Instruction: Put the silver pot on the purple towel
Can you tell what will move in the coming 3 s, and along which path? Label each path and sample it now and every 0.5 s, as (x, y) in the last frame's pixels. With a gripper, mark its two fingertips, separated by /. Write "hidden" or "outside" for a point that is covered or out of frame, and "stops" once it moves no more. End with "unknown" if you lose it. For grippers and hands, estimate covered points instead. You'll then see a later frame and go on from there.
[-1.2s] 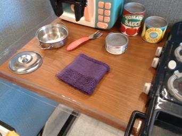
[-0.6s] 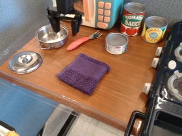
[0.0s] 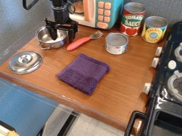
silver pot: (52, 36) (50, 36) (51, 34) (63, 47) (73, 63) (75, 66) (76, 68)
black robot gripper: (54, 40)/(71, 43) (59, 39)/(67, 41) (62, 32)/(66, 33) (74, 48)/(78, 50) (84, 66)/(88, 68) (85, 69)/(93, 72) (83, 67)/(98, 73)

